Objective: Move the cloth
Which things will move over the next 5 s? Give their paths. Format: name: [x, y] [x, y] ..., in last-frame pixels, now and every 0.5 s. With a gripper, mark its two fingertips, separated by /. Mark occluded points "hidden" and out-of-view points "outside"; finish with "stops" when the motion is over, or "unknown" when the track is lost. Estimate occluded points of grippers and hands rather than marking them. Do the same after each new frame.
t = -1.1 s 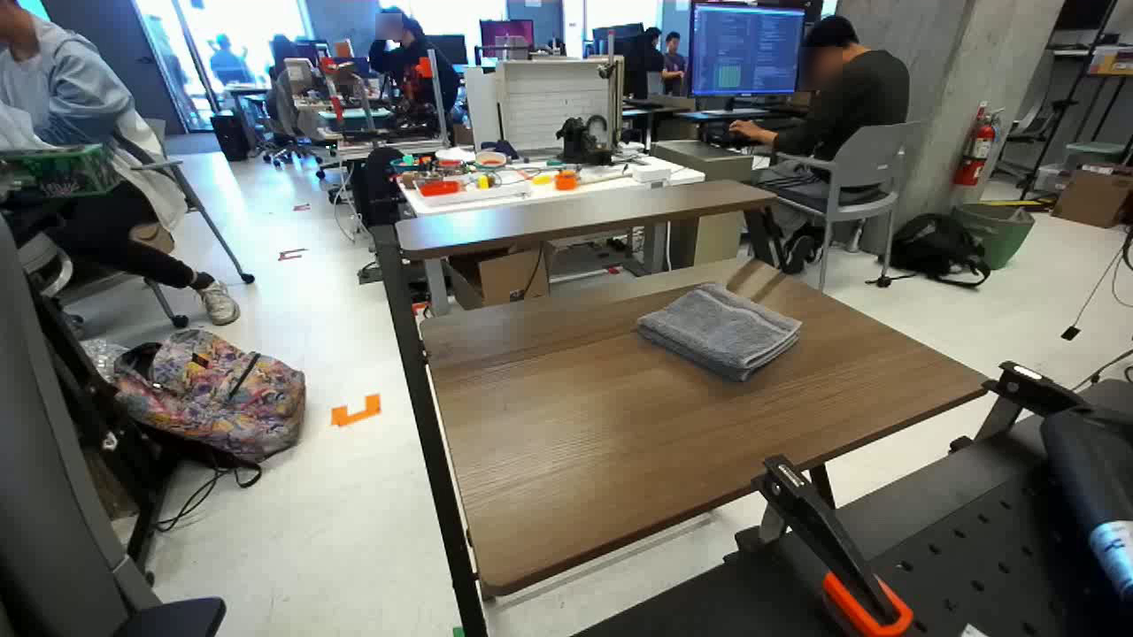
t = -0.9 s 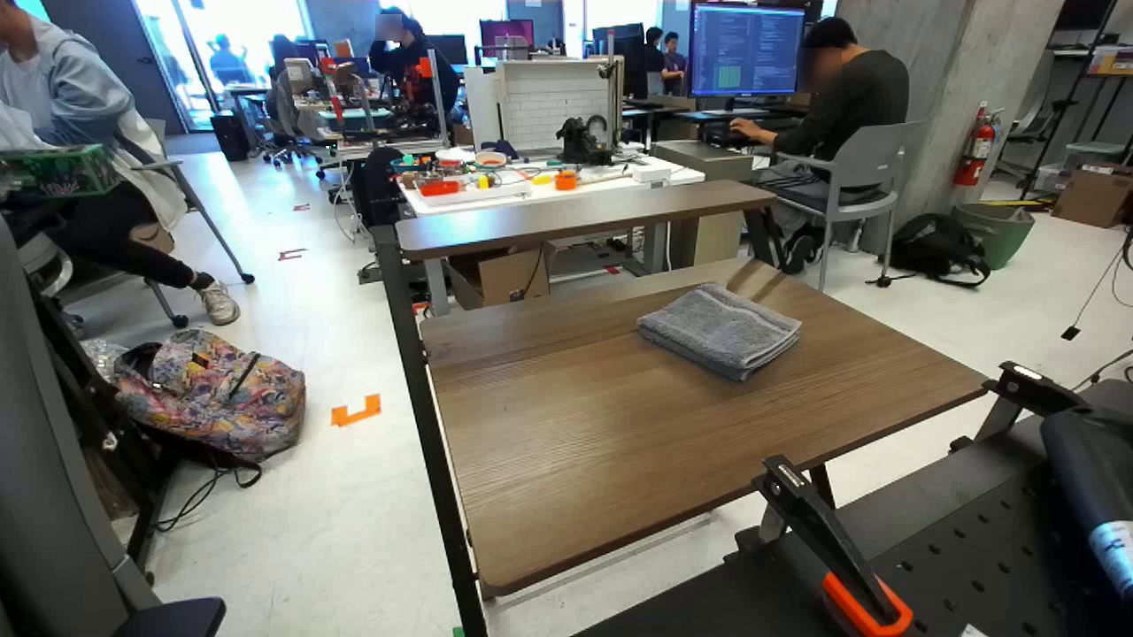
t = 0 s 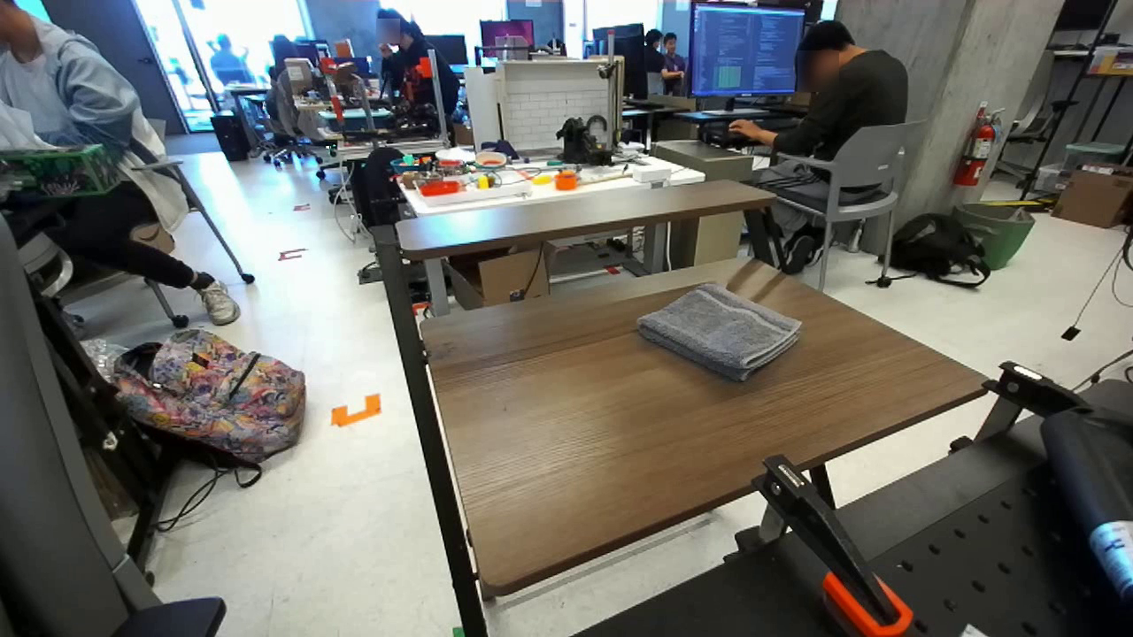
folded gray cloth: [719, 329] [719, 329] [719, 329] [719, 329] [719, 329] [719, 329] [719, 329] [708, 335] [689, 356] [678, 383] [673, 410]
robot gripper: outside [825, 9]/[917, 33] [719, 138]/[816, 157] [719, 188]/[807, 205] [719, 238]/[797, 252] [713, 281]/[785, 293] [696, 312]/[765, 325] [679, 335]/[744, 344] [662, 355]/[725, 359] [652, 381]/[719, 381] [648, 409]/[722, 403]

